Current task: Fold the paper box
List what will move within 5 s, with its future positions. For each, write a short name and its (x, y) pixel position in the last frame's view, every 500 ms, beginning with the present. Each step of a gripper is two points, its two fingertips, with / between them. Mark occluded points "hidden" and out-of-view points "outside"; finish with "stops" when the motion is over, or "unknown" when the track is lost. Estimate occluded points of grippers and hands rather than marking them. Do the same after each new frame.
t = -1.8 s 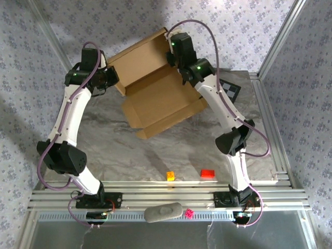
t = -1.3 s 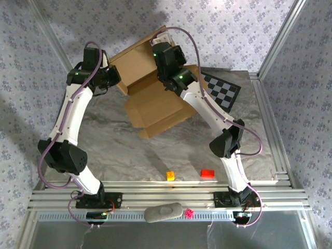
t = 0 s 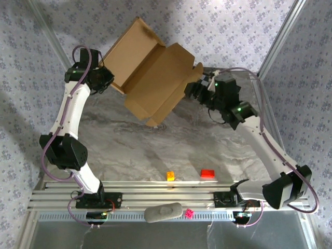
brown cardboard box: (150, 73) (149, 73) (150, 83) (152, 96) (157, 102) (161, 105) (162, 108) (161, 109) (159, 107) (156, 105) (156, 104)
robot's left gripper: (110, 82)/(110, 81) (112, 86)/(112, 85) (116, 103)/(119, 97) (120, 119)/(125, 108) (113, 107)/(120, 98) (123, 83)/(131, 79) (130, 80)/(141, 87) (132, 78)/(142, 87) (134, 77)/(143, 84) (142, 78)/(142, 78) (138, 86)/(138, 86)
robot's right gripper: (186, 88)/(198, 95) (170, 91)/(175, 95) (172, 93)/(172, 93) (174, 99)/(174, 99) (183, 98)/(184, 98) (183, 90)/(183, 90) (183, 91)/(183, 91) (181, 91)/(181, 91) (180, 91)/(181, 91) (179, 87)/(179, 87) (166, 88)/(174, 83)

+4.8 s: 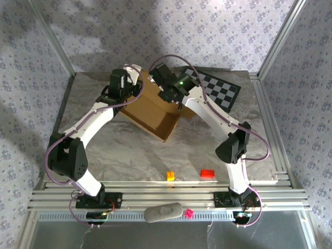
brown cardboard box: (155, 105) (157, 103) (160, 101) (161, 100) (161, 99) (161, 99) (160, 98) (159, 97) (157, 97) (156, 98) (155, 97)
robot's left gripper: (139, 81)/(139, 81) (136, 85)/(136, 85) (135, 85)/(135, 85) (135, 85)/(135, 85) (134, 85)/(134, 85) (134, 84)/(134, 84) (133, 84)/(133, 84) (132, 83)/(132, 83) stops
robot's right gripper: (171, 91)/(174, 88) (191, 79)/(205, 79) (214, 80)/(220, 89) (198, 78)/(203, 88) (194, 86)/(196, 97) (192, 81)/(194, 93) (187, 78)/(188, 90) (186, 81)/(187, 91) (185, 82)/(186, 91) (183, 83)/(183, 94) (182, 88)/(182, 92)

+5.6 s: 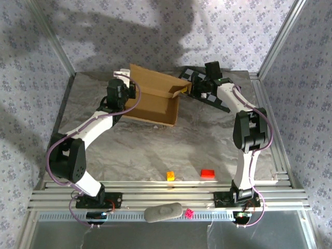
brown cardboard box: (154, 96) (154, 102) (156, 109) (158, 114) stops
robot's left gripper: (130, 81)/(130, 81) (130, 89)/(140, 88) (120, 97)/(129, 89) (103, 93)/(110, 82) (125, 102)/(131, 92) (127, 104)/(133, 94) (126, 106)/(132, 96) (131, 104)/(135, 95) (132, 102)/(134, 97) (133, 101)/(134, 99) (134, 106)/(135, 103)
robot's right gripper: (181, 90)/(181, 90) (181, 94)/(181, 94) (182, 96)/(182, 96) (182, 94)/(182, 94) (182, 95)/(182, 95) (182, 96)/(182, 96) (181, 95)/(182, 95) (182, 95)/(182, 95) (182, 94)/(182, 95) (182, 95)/(182, 95) (183, 97)/(183, 97)

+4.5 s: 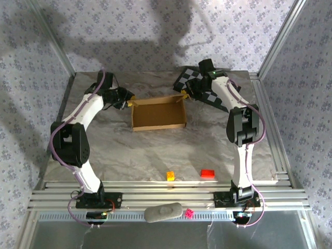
brown cardboard box: (158, 113) (159, 115) (160, 117) (160, 120) (158, 122) (158, 122) (158, 122) (157, 125) stops
robot's left gripper: (133, 101)/(134, 99) (134, 106)/(135, 103) (133, 111)/(136, 107) (132, 119)/(136, 115) (130, 124)/(135, 121) (127, 125)/(133, 122) (125, 129)/(129, 127) (125, 140)/(127, 139) (122, 135)/(127, 133) (124, 135)/(128, 133) (125, 135)/(130, 133)
robot's right gripper: (182, 95)/(182, 95) (183, 97)/(183, 97) (183, 101)/(183, 101) (183, 106)/(183, 106) (184, 110)/(188, 112) (186, 110)/(190, 112) (183, 118)/(185, 118) (186, 129)/(187, 129) (187, 126)/(189, 126) (183, 122)/(185, 123) (184, 126)/(186, 127)

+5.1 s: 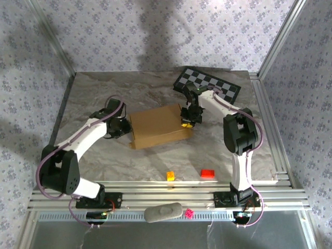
brown cardboard box: (159, 127) (161, 127) (161, 127) (158, 128) (158, 128) (158, 128) (158, 127) (158, 123) (159, 119) (158, 117) (158, 116)
robot's left gripper: (123, 133)/(129, 130) (128, 131)/(133, 128) (132, 130)/(134, 128) (129, 130)/(131, 129) (128, 131)/(131, 129) (129, 132)/(131, 131) (130, 131)/(130, 131) (132, 129)/(132, 129) (135, 127)/(135, 127) stops
robot's right gripper: (185, 126)/(187, 126) (186, 124)/(188, 125) (185, 123)/(188, 124) (186, 122)/(188, 123) (186, 122)/(188, 123) (186, 123)/(188, 123) (187, 121)/(189, 122) (188, 109)/(196, 117) (178, 114)/(187, 128) (175, 109)/(181, 122) (173, 111)/(176, 120)

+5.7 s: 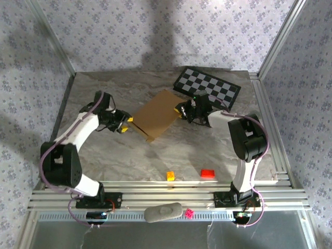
brown cardboard box: (157, 115) (157, 115) (157, 116) (157, 117) (156, 117) (160, 120) (160, 121) (157, 119) (154, 118) (151, 117) (150, 116)
robot's left gripper: (127, 128)/(131, 121) (130, 133)/(133, 127) (136, 135)/(138, 131) (132, 133)/(137, 127) (126, 119)/(134, 115) (142, 115)/(149, 112) (143, 118)/(145, 117) (138, 119)/(139, 119) (135, 119)/(135, 119) stops
robot's right gripper: (175, 109)/(176, 112) (175, 112)/(176, 114) (175, 114)/(177, 116) (175, 114)/(177, 116) (176, 114)/(177, 116) (178, 113)/(180, 115) (174, 112)/(181, 118) (168, 112)/(176, 119) (160, 110)/(169, 117) (160, 113)/(171, 122) (156, 110)/(164, 120)

